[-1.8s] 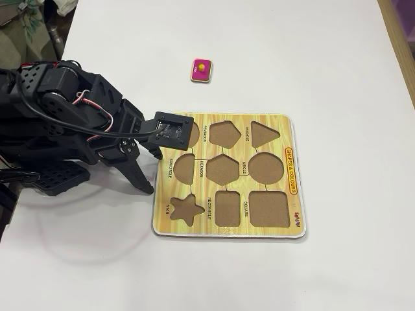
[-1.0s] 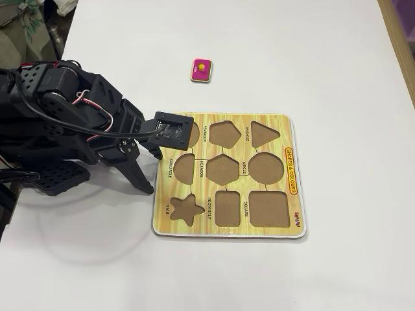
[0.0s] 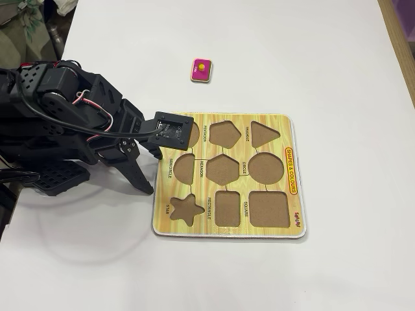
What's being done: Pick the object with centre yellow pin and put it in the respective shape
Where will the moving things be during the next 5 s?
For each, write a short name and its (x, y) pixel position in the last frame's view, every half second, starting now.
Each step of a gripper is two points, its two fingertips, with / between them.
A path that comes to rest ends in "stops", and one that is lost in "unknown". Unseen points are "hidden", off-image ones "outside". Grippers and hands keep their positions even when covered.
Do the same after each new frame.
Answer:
gripper: (161, 161)/(152, 192) (160, 160)/(152, 192) (165, 139)/(158, 173) (188, 83)/(199, 110) (180, 44)/(201, 63) (188, 39)/(210, 55) (183, 63)/(203, 79) (192, 61)/(212, 77) (190, 67)/(210, 82) (190, 67)/(210, 82) (187, 68)/(207, 84)

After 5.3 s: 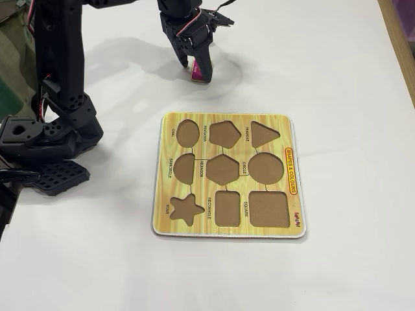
pink rectangle piece with yellow pin: (201, 71) (201, 71) (201, 71) (201, 71) (201, 71) (200, 71) (194, 75) (192, 79) stops
gripper: (187, 68)/(207, 84) (189, 67)/(209, 83) (190, 67)/(210, 82) (190, 67)/(210, 82) (198, 60)/(216, 73) (198, 60)/(206, 66) (191, 69)/(198, 75) (190, 81)/(197, 88) (191, 81)/(198, 88) (191, 81)/(198, 88) (195, 79)/(202, 86)

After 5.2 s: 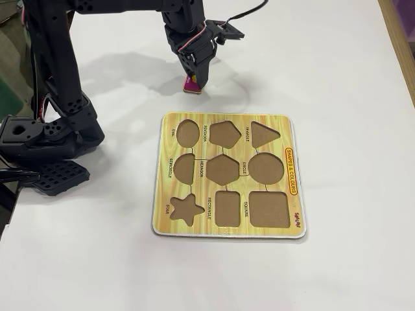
pink rectangle piece with yellow pin: (194, 82) (195, 81) (203, 81) (215, 99) (211, 131) (202, 161) (192, 189) (194, 219) (204, 240) (228, 216) (232, 202)
gripper: (193, 81)/(200, 88) (194, 80)/(196, 82) (198, 80)/(200, 82) (222, 93)/(225, 95) (209, 130)/(212, 133) (201, 162)/(203, 165) (189, 192)/(192, 195) (195, 212)/(198, 215) (206, 236)/(210, 239) (233, 205)/(237, 207) (228, 198)/(232, 200)

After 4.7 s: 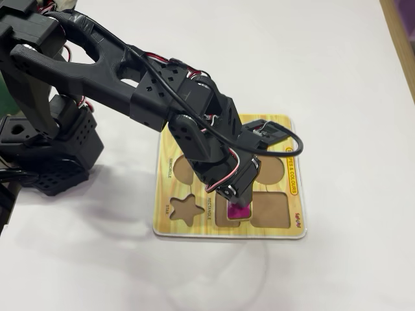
pink rectangle piece with yellow pin: (239, 203) (228, 202) (225, 206) (225, 209) (224, 211) (227, 208) (235, 203) (235, 203) (234, 204) (232, 205) (231, 206)
gripper: (237, 198)/(241, 200) (225, 198)/(229, 200) (222, 203)/(225, 205) (216, 207)/(219, 210) (222, 207)/(225, 210) (225, 203)/(229, 205) (232, 199)/(235, 201) (232, 199)/(235, 201) (232, 198)/(236, 200) (229, 199)/(232, 202) (229, 200)/(246, 212)

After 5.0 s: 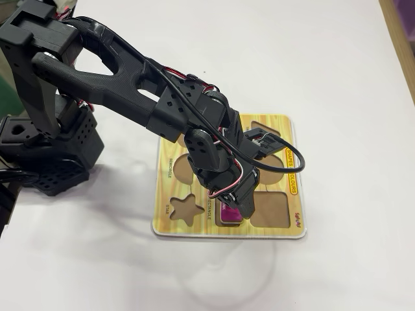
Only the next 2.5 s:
gripper: (229, 200)/(246, 212) (231, 195)/(249, 208) (221, 157)/(229, 174) (206, 137)/(204, 157) (194, 138)/(189, 159) (189, 153)/(184, 173)

